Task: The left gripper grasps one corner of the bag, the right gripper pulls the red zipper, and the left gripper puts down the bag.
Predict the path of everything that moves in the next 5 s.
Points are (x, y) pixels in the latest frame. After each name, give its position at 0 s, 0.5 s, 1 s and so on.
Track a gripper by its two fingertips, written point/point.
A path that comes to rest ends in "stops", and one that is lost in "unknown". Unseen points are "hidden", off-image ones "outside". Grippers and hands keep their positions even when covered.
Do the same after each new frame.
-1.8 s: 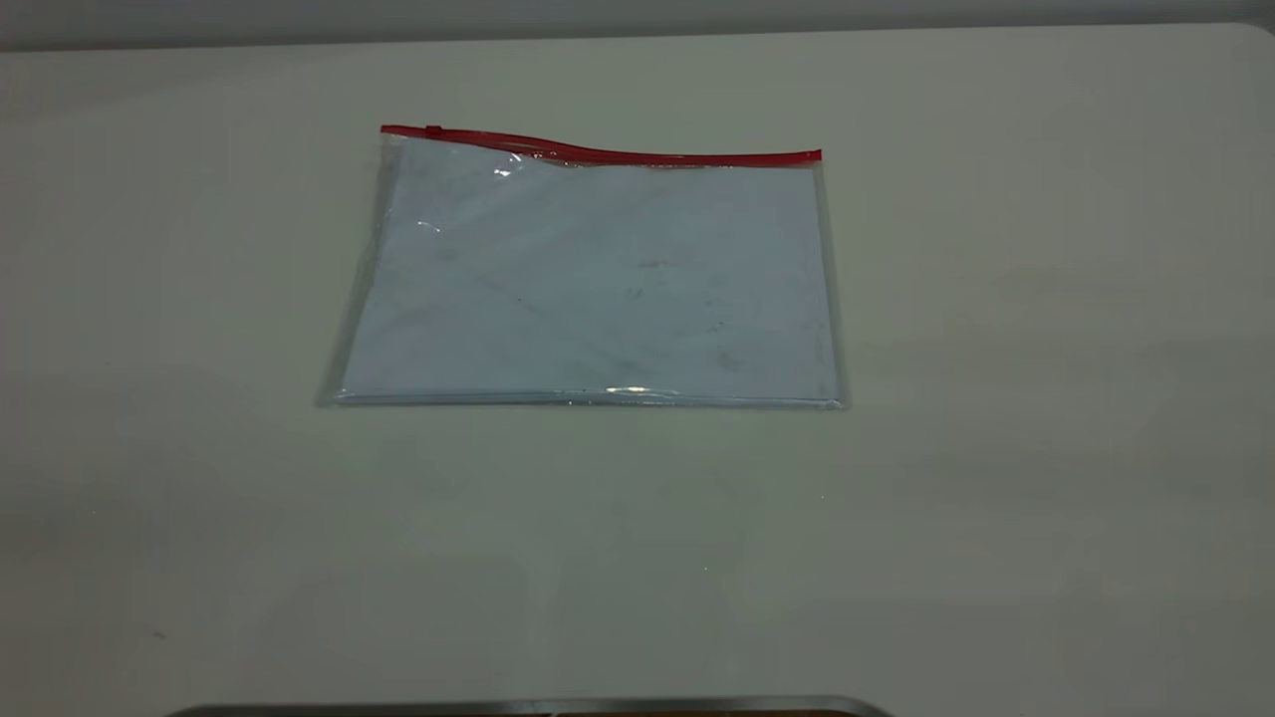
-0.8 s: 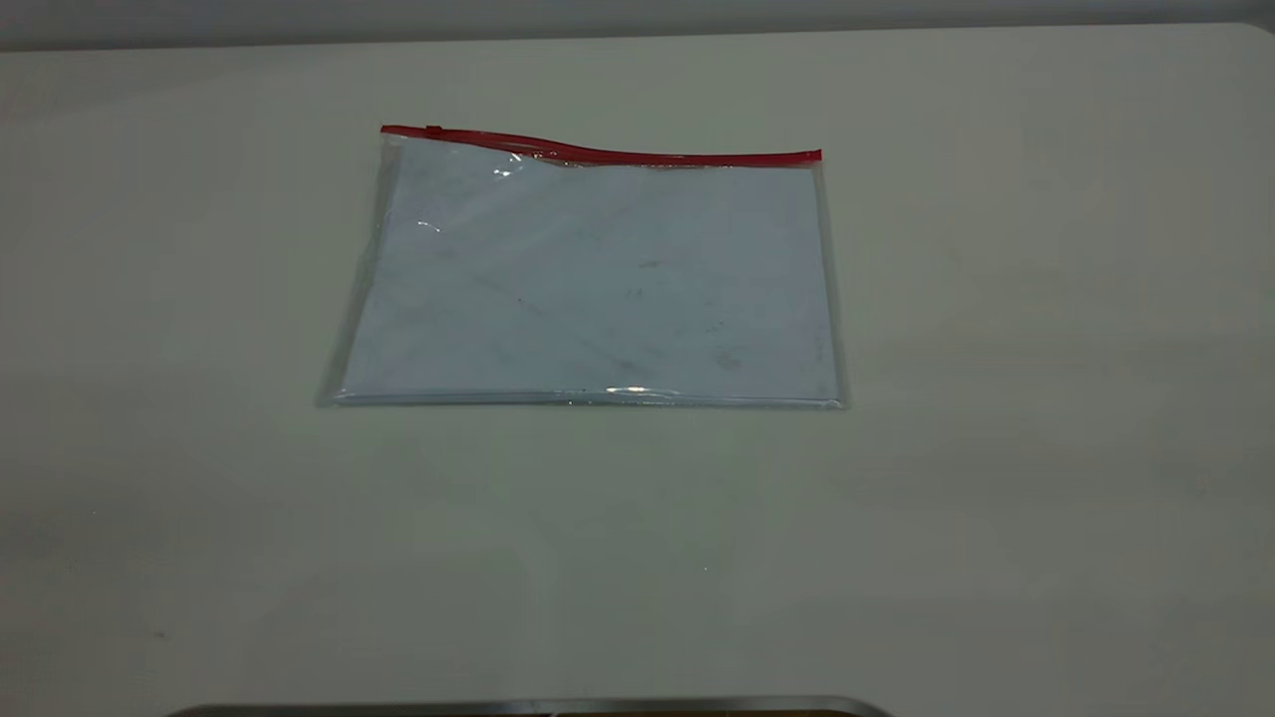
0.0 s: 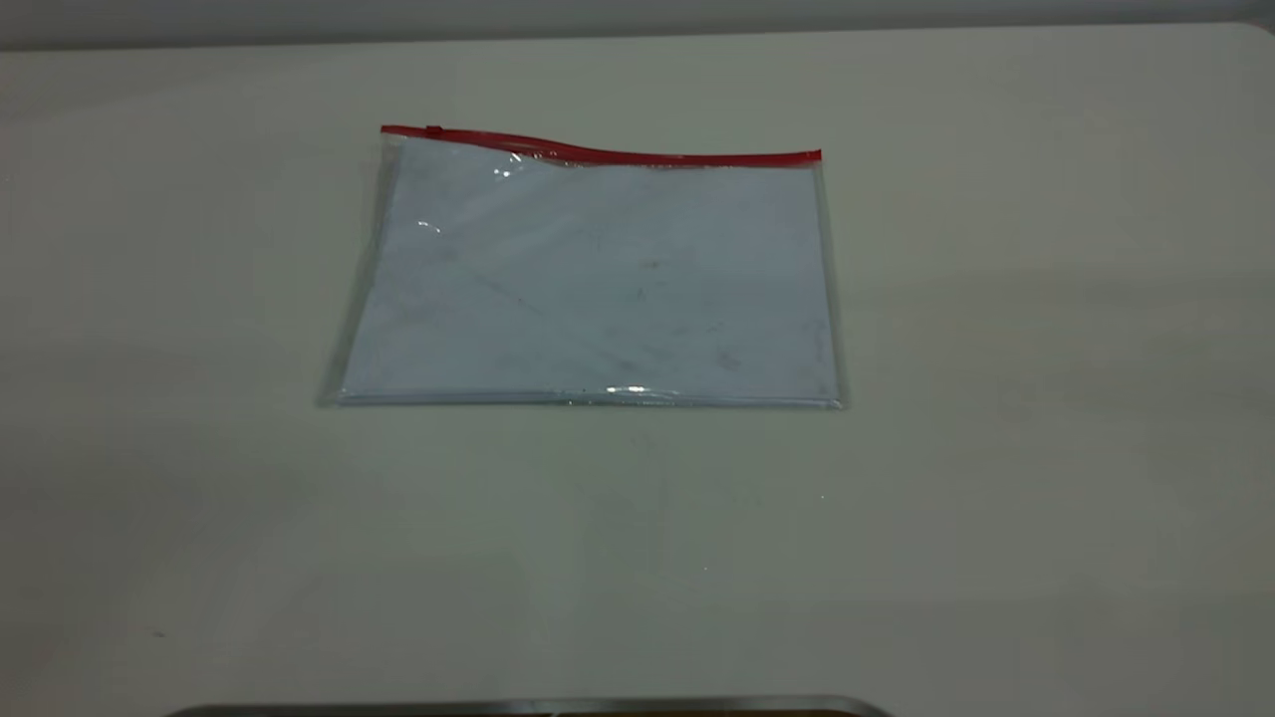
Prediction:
clear plastic bag with red zipper: (594, 275) (594, 275) (594, 275) (594, 275) (594, 275) (594, 275) (619, 288) (633, 294) (640, 296) (644, 282) (643, 267)
robot's left gripper: outside outside (49, 34)/(119, 25) (262, 128)/(306, 118) (358, 147)/(393, 134) (392, 175)/(424, 160) (409, 185)/(441, 173) (425, 201)/(455, 187) (433, 196)/(465, 177) (477, 189)/(484, 188) (490, 101)/(490, 105)
robot's right gripper: outside outside outside outside outside outside outside (783, 2)/(826, 6) (784, 2)/(827, 6) (785, 2)/(826, 6) outside

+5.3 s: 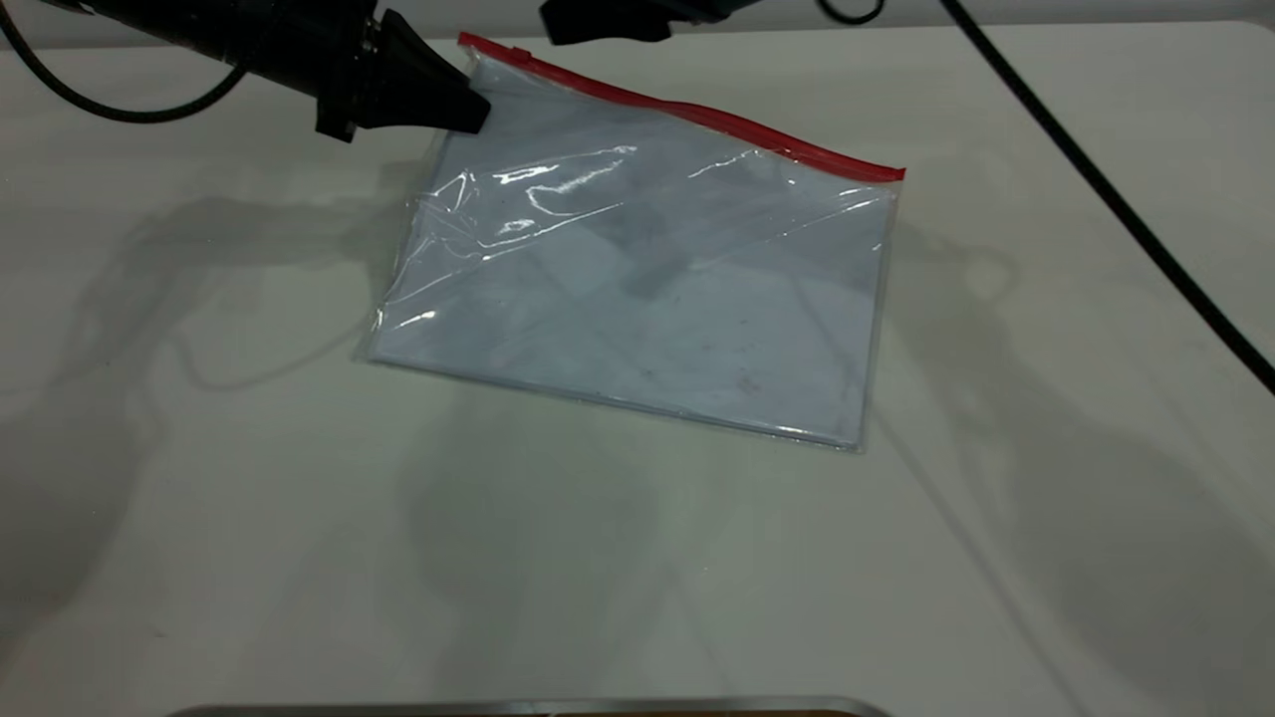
clear plastic bag with red zipper: (640, 261) (661, 295) (658, 297) (655, 299) (653, 297) (649, 292) (661, 298) (657, 295) (653, 292) (648, 284) (639, 267)
robot's left gripper: (489, 112)/(489, 117) (518, 147)/(517, 153) (520, 148)/(519, 154) (517, 140)/(516, 147) (516, 138)/(515, 144) (508, 94)/(507, 101) outside (500, 20)/(503, 31) (514, 27)/(526, 53) (549, 104)/(558, 130) (555, 102)/(556, 106)
robot's right gripper: (546, 24)/(581, 12) (521, 50)/(555, 44) (535, 95)/(566, 90) (542, 96)/(552, 94) (543, 95)/(549, 94) (564, 80)/(568, 79) (612, 86)/(616, 84) (589, 84)/(592, 84) (582, 47)/(586, 46) (575, 28)/(579, 27) (578, 36)/(581, 35)

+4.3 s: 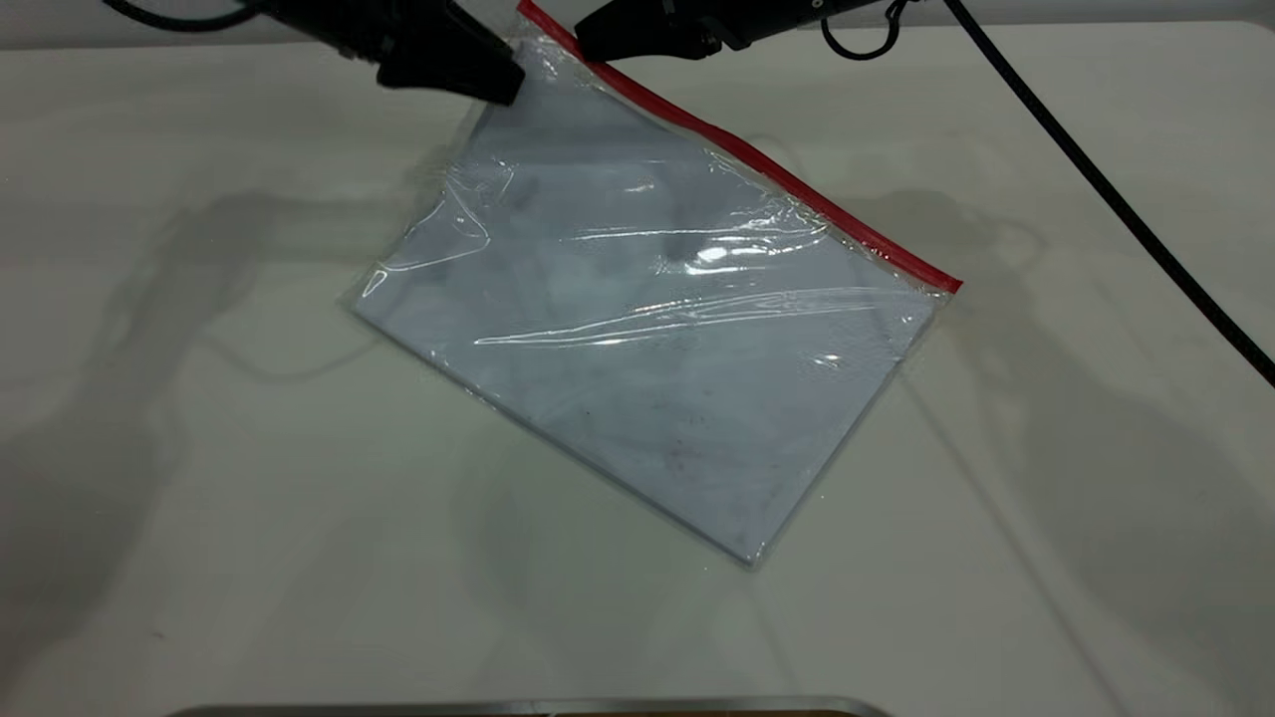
clear plastic bag with red zipper: (651, 291) (643, 274) (634, 258) (610, 231) (584, 143) (580, 183) (578, 234) (580, 238) (577, 236) (540, 187) (489, 122)
robot's left gripper: (517, 67)/(526, 90) (560, 109)/(563, 127) (562, 87)/(562, 92) (551, 24)/(551, 29) outside (520, 3)/(521, 7) (540, 56)/(540, 60) (543, 53)/(543, 57) (546, 45)/(546, 48) outside outside
robot's right gripper: (581, 42)/(584, 41) (578, 37)/(581, 36) (577, 37)/(580, 35) (589, 20)/(592, 19) (664, 62)/(667, 60) (652, 32)/(655, 30) (615, 58)/(633, 48) (596, 64)/(616, 54) (608, 64)/(609, 63) (634, 33)/(635, 32) (715, 125)/(717, 123)

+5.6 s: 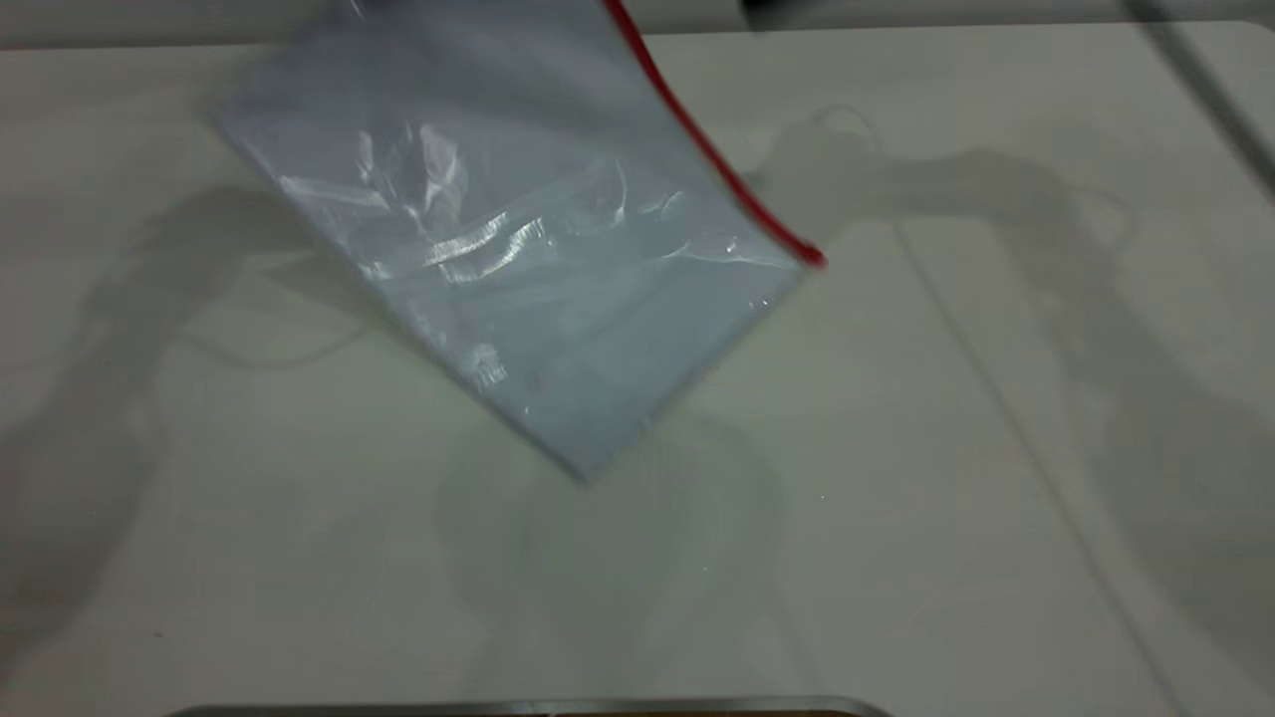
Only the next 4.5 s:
clear plastic bag with red zipper: (522, 189) (612, 329) (622, 349) stops
robot's right gripper: (748, 11)/(763, 3) outside outside outside outside outside outside outside outside unknown

